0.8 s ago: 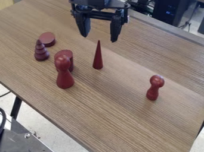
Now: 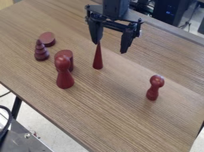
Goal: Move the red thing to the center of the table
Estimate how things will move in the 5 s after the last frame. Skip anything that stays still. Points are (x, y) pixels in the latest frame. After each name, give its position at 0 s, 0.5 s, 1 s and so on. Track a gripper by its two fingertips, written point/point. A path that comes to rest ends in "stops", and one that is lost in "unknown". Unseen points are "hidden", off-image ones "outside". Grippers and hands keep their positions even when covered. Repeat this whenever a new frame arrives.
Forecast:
small red wooden peg figure: (155, 88) (155, 88) (155, 88) (161, 89) (159, 87) (155, 84) (151, 71) (140, 52) (121, 48) (104, 53) (98, 57)
black robot gripper: (96, 44)/(123, 53) (120, 51)/(147, 63) (138, 68)/(166, 83) (146, 85)/(172, 98) (146, 85)/(168, 96) (145, 83)/(164, 91) (141, 71)/(159, 78) (130, 53)/(149, 60) (112, 50)/(131, 55) (95, 56)/(114, 55) (90, 61)/(108, 59)

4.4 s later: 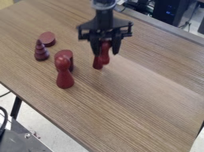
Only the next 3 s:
small red wooden peg figure: (105, 52) (99, 56) (94, 60) (88, 65) (91, 66) (91, 67) (90, 67)
black robot gripper: (97, 56)/(115, 54) (91, 60)/(110, 58) (86, 64)/(104, 62) (80, 68)/(98, 66) (83, 69)/(102, 66) (80, 68)/(101, 64) (78, 68)/(99, 64)

